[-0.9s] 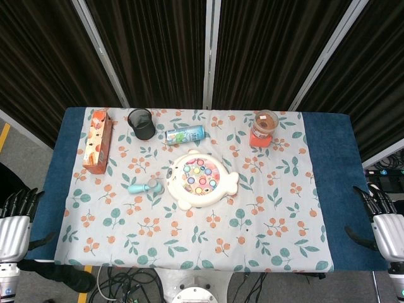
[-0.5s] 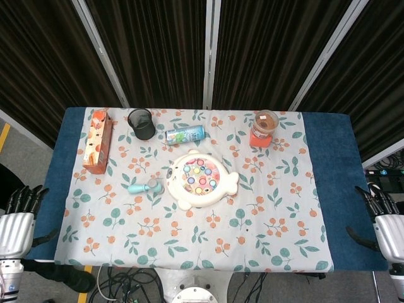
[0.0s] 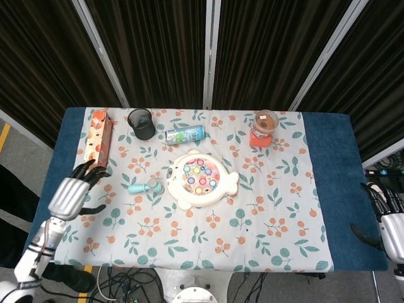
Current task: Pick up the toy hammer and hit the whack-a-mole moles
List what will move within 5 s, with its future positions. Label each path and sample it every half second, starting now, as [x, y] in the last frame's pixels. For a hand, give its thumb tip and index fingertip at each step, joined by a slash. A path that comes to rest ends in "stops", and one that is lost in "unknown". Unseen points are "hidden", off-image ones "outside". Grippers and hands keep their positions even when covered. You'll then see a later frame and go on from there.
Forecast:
light blue toy hammer: [147, 187] [147, 187] [147, 187] [147, 187] [147, 187] [147, 187] [148, 183] [151, 171] [170, 165] [180, 165] [181, 163]
left robot hand: [105, 206]/[111, 175] [139, 195]/[146, 170] [147, 195]/[152, 177] [148, 194]/[151, 179] [149, 193]/[150, 180] [150, 191]/[150, 181] [150, 187]/[150, 177] [152, 174]/[151, 167] [170, 168]/[169, 161] [179, 168]/[178, 161] [181, 166]/[179, 159]

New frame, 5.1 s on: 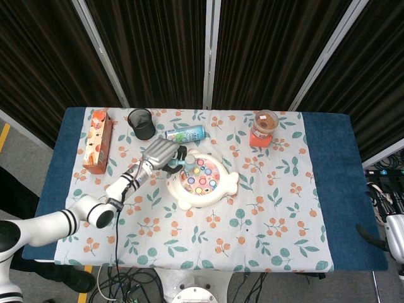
light blue toy hammer: [181, 163] [179, 164] [181, 177] [179, 175] [158, 174] [143, 177] [141, 180] [140, 185] [141, 182] stops
left robot hand: [181, 166]/[179, 159] [181, 167]/[178, 160] [181, 180]/[179, 173] [182, 179]/[179, 172] [160, 177]/[157, 171] [146, 181]/[142, 175] [143, 184]/[140, 177] [140, 190]/[139, 181] [141, 187]/[139, 177] [141, 185]/[139, 169] [117, 183]/[120, 148]

